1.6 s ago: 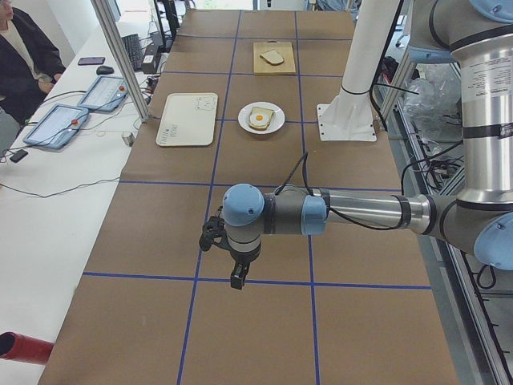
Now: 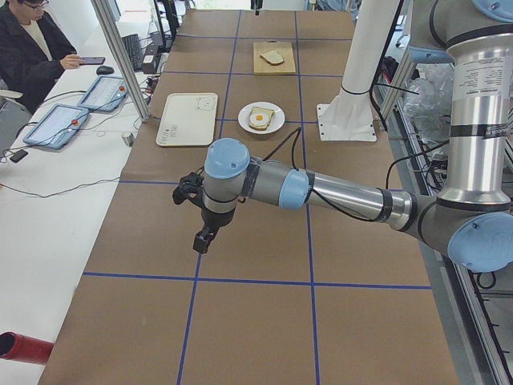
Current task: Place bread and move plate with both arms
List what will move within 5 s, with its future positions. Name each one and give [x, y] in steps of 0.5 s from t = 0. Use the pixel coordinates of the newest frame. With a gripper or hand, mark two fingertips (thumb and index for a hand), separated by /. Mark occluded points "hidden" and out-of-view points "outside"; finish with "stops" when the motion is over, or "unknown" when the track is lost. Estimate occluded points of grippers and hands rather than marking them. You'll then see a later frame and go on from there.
robot's right gripper: [257, 17]/[252, 11] [263, 31]/[257, 27] [268, 42]/[263, 38] [271, 50]/[267, 46] [272, 53]/[268, 51] [272, 55]/[270, 52] [271, 55]/[271, 54] [271, 54]/[270, 53] [272, 53]/[271, 53] [272, 51]/[272, 51] [272, 49]/[271, 48]

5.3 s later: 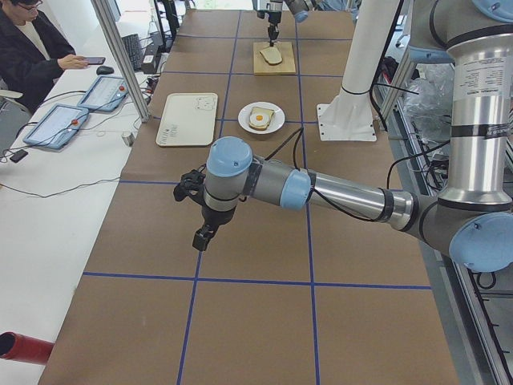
plain bread slice: [271, 55] [266, 56] [262, 56] [251, 72] [242, 87] [252, 104] [260, 115] stops
robot's left gripper: [203, 247]/[221, 224] [203, 247]/[221, 224] [203, 247]/[221, 224] [203, 249]/[221, 225] [203, 249]/[220, 224] [204, 249]/[220, 224] [204, 249]/[220, 225] [204, 249]/[220, 224] [196, 237]/[214, 213] [186, 201]/[205, 181] [207, 167]/[218, 146]
robot's right gripper: [271, 47]/[271, 47] [269, 45]/[269, 45] [263, 44]/[263, 44] [251, 50]/[251, 50] [246, 73]/[246, 73] [257, 95]/[257, 95] [265, 101]/[265, 101] [264, 99]/[264, 99] [248, 84]/[250, 82] [232, 61]/[233, 56] [236, 37]/[235, 30]

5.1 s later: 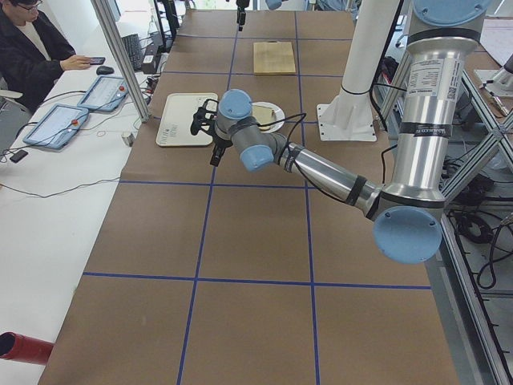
plain bread slice: [261, 116] [261, 116] [261, 116] [261, 116] [261, 116] [262, 113] [263, 110] [261, 101] [241, 89] [214, 94] [189, 104]
white round plate: [261, 118] [261, 118] [261, 118] [261, 118] [261, 118] [261, 115] [261, 113] [260, 104] [240, 92] [213, 98] [188, 108]
toast with fried egg: [261, 118] hidden hidden hidden [261, 118] [261, 116] [261, 114] [260, 105] [240, 93] [213, 98] [188, 108]
robot's left gripper: [214, 162]/[222, 141] [240, 142]/[241, 120] [255, 138]/[254, 118] [266, 135]/[265, 119] [273, 134]/[271, 123] [272, 129]/[271, 123] [274, 125]/[273, 122] [275, 114]/[275, 113] [256, 101]/[256, 100] [219, 99]/[219, 98] [200, 113]/[199, 112]
robot's right gripper: [240, 32]/[238, 25] [255, 14]/[252, 8] [262, 10]/[260, 3] stops

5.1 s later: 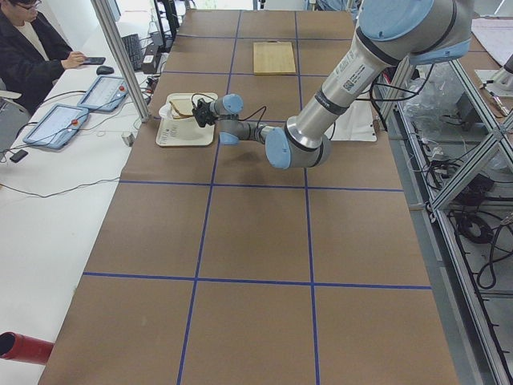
human hand (person's right) on the left: [81, 59]/[86, 60] [81, 59]/[86, 61] [81, 60]/[86, 62] [82, 60]/[87, 63] [80, 60]/[85, 63] [71, 59]/[76, 63] [64, 66]/[68, 69] [56, 73]/[61, 76] stops
human hand (person's left) on the right: [78, 55]/[84, 56] [78, 56]/[85, 58] [79, 57]/[85, 59] [79, 58]/[85, 59] [76, 58]/[82, 60] [68, 58]/[74, 60] [58, 42]/[64, 39] [48, 23]/[54, 16] [45, 24]/[48, 18] [51, 35]/[52, 32] [61, 43]/[65, 42]
robot's left gripper: [199, 115]/[199, 114] [204, 115]/[201, 109] [213, 120]/[209, 101] [199, 139]/[202, 119] [182, 196]/[196, 178] [185, 254]/[203, 231] [204, 285]/[220, 258] [222, 290]/[237, 262] [226, 293]/[241, 265] stops

